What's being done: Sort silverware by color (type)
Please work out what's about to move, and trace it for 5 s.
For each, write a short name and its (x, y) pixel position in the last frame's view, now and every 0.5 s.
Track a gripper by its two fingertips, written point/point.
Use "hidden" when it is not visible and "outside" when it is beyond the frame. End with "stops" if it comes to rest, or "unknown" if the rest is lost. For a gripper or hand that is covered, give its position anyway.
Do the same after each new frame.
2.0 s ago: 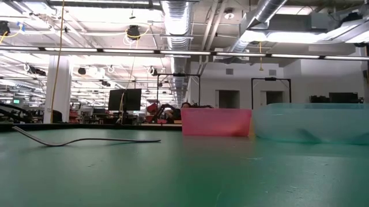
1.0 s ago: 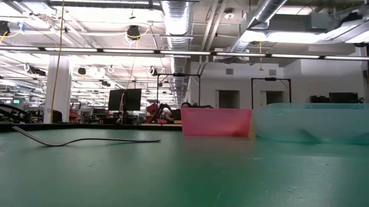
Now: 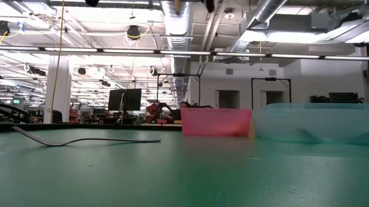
wooden-handled fork: (178, 5) (202, 61) (212, 99) hidden hidden hidden hidden hidden hidden hidden hidden
robot's left gripper: outside outside (127, 8)/outside (130, 12)/outside (131, 12)/outside (131, 13)/outside (131, 13)/(133, 0) (131, 16)/(133, 4) (125, 25)/(128, 14) (111, 40)/(114, 30) (101, 64)/(103, 55)
robot's right gripper: outside (195, 60)/(197, 62) (204, 100)/(207, 101) (210, 112)/(213, 113) (214, 119)/(217, 120) (217, 124)/(220, 125) (220, 130)/(223, 130) (218, 130)/(223, 131) (215, 124)/(220, 125) (204, 88)/(209, 91) (204, 58)/(208, 61)

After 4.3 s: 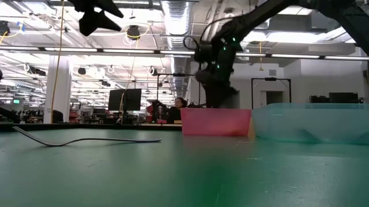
iridescent metal fork: (84, 139) (84, 139) (84, 139) (84, 139) (84, 139) (84, 139) (84, 139) (84, 139) (97, 137) (114, 121) (137, 98)
robot's left gripper: (121, 29)/(124, 18) (106, 52)/(109, 42) (88, 81)/(90, 73) (51, 106)/(49, 100) outside/(10, 101) (9, 106)/(34, 95) (3, 131)/(32, 119) (11, 150)/(42, 134) (45, 137)/(46, 136) (65, 106)/(65, 106) (109, 67)/(109, 66)
robot's right gripper: (207, 110)/(213, 112) (202, 66)/(206, 70) (209, 58)/(213, 62) (208, 39)/(212, 45) (205, 30)/(209, 37) (204, 24)/(207, 32) (204, 22)/(207, 30) (204, 22)/(207, 30) (204, 22)/(207, 30) (202, 17)/(202, 25) outside/(179, 6)

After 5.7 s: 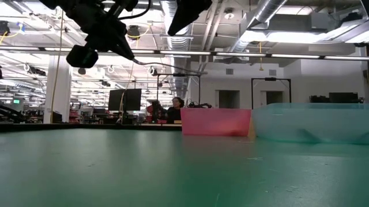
iridescent metal fork: (168, 66) (168, 67) (169, 66) (171, 71) (176, 71) (177, 71) (187, 62) (198, 52) (219, 42) (249, 41) (267, 66)
robot's left gripper: (133, 59)/(133, 59) (135, 60)/(135, 60) (136, 60)/(136, 60) (137, 61)/(137, 61) (143, 63)/(143, 63) (143, 64)/(143, 64) (144, 65)/(146, 62) (137, 50)/(144, 38) (115, 45)/(121, 35) (112, 42)/(118, 33) (108, 49)/(115, 40)
robot's right gripper: (172, 33)/(171, 36) (160, 43)/(161, 45) (160, 65)/(161, 65) (161, 77)/(161, 74) (165, 79)/(165, 77) (167, 79)/(167, 79) (172, 81)/(173, 81) (177, 63)/(177, 63) (206, 48)/(206, 48) (243, 39)/(243, 39) (262, 77)/(262, 77)

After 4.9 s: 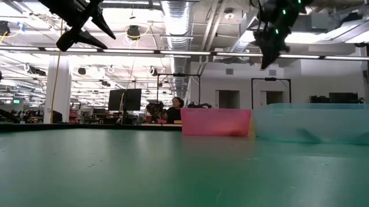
robot's left gripper: (108, 48)/(115, 40) (106, 50)/(114, 43) (105, 52)/(113, 45) (106, 52)/(113, 45) (104, 54)/(111, 47) (103, 56)/(111, 49) (103, 56)/(111, 49) (102, 57)/(110, 50) (101, 58)/(108, 52) (101, 58)/(109, 51) (114, 44)/(120, 35)
robot's right gripper: (260, 68)/(260, 68) (264, 103)/(265, 103) (276, 122)/(277, 122) (277, 121)/(278, 121) (283, 124)/(283, 124) (283, 126)/(284, 125) (282, 133)/(283, 133) (281, 134)/(284, 133) (276, 134)/(283, 132) (270, 115)/(276, 115) (249, 56)/(252, 61)

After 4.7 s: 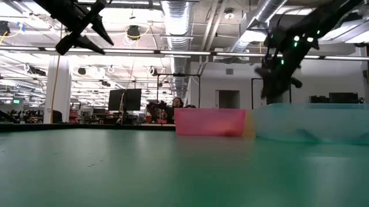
robot's left gripper: (105, 54)/(113, 47) (123, 29)/(127, 18) (114, 2)/outside outside (87, 6)/outside (99, 35)/(98, 23) (100, 46)/(99, 35) (100, 50)/(99, 39) (97, 52)/(92, 38) stops
robot's right gripper: (261, 100)/(268, 101) (254, 22)/(255, 29) outside outside (302, 13)/(302, 22) (288, 42)/(287, 50) (281, 60)/(280, 67) (281, 64)/(280, 70) stops

